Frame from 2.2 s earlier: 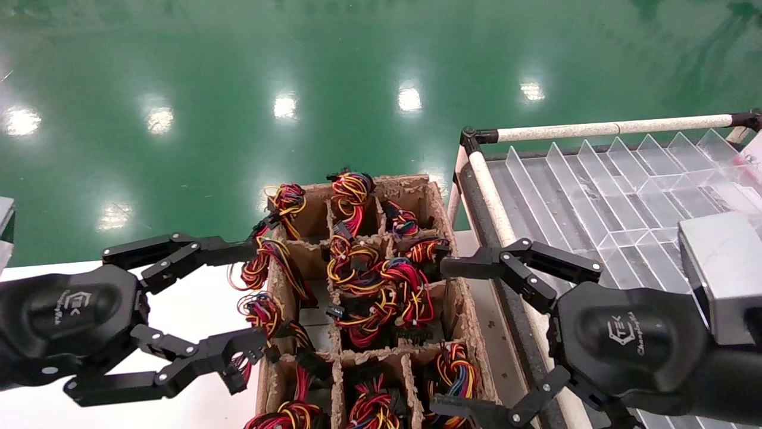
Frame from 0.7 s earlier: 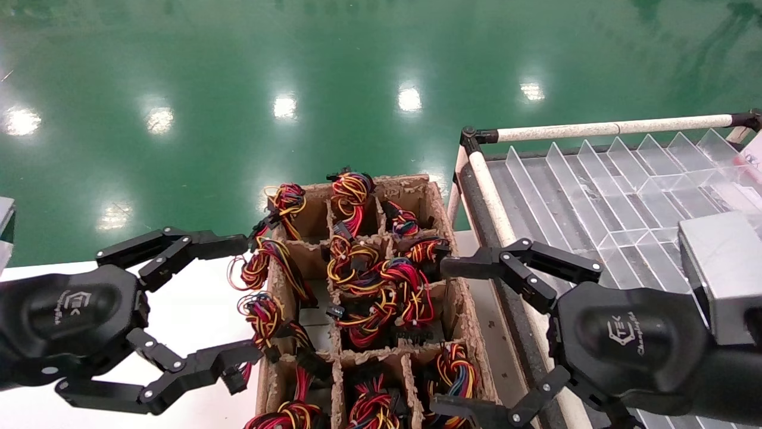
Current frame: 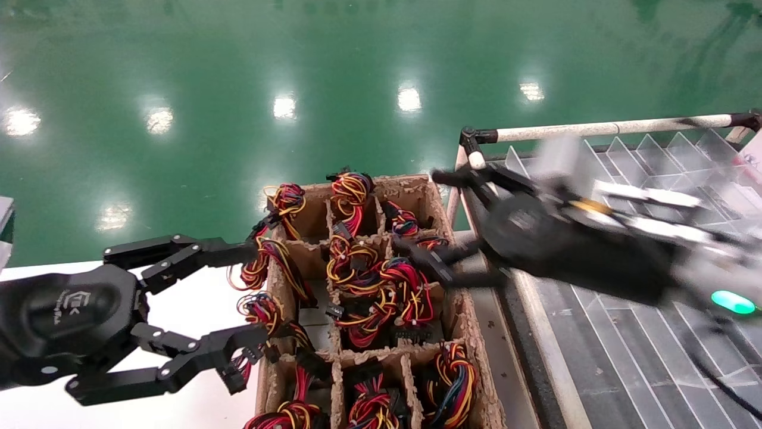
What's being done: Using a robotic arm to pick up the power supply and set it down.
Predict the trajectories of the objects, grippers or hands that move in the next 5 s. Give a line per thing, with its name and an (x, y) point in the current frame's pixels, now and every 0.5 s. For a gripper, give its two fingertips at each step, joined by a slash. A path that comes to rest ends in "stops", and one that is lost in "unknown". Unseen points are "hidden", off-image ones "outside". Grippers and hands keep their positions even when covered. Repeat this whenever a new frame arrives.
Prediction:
grey power supply with colored cables: (354, 219) (354, 219) (354, 219) (353, 219) (352, 216) (361, 186) (412, 98) (474, 82) (502, 103) (515, 106) (527, 110)
robot's left gripper: (226, 314)/(222, 243) (234, 295)/(232, 256) (237, 279)/(236, 269) stops
robot's right gripper: (393, 260)/(418, 205) (343, 206)/(370, 166) (350, 203)/(374, 168) (358, 205)/(374, 183) (357, 194)/(362, 187) (364, 142)/(367, 140) outside outside (544, 32)/(546, 30) (563, 28)/(565, 26) (550, 27)/(552, 25)

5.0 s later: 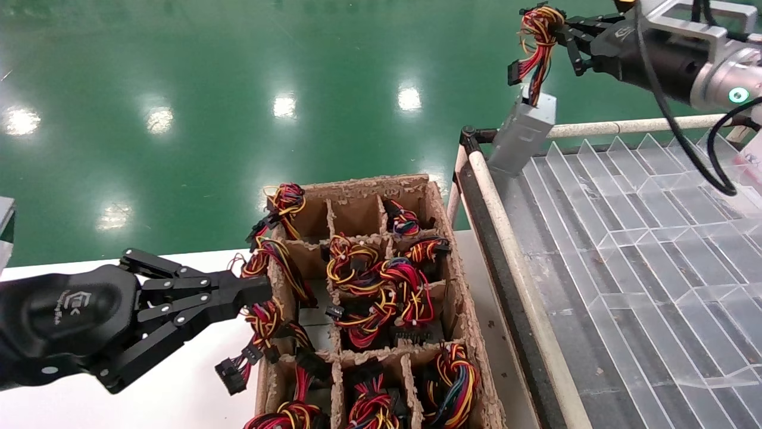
grey power supply with colored cables: (527, 110) (503, 127) (502, 129) (499, 132) (495, 136) stops
robot's left gripper: (237, 276)/(237, 272) (237, 276)/(237, 272) (237, 276)/(237, 272) (237, 276)/(237, 272) (237, 276)/(237, 272) (237, 276)/(237, 272) (237, 278)/(237, 271) (236, 290)/(233, 260) (226, 313)/(223, 244) (219, 324)/(216, 238) (218, 326)/(215, 237)
robot's right gripper: (550, 27)/(552, 25) (506, 55)/(508, 53) (494, 65)/(496, 63) (485, 75)/(492, 66) (466, 64)/(486, 39) (465, 73)/(498, 35) (461, 115)/(495, 70) (449, 207)/(473, 147) (441, 394)/(446, 288) outside/(442, 327) outside/(443, 314)

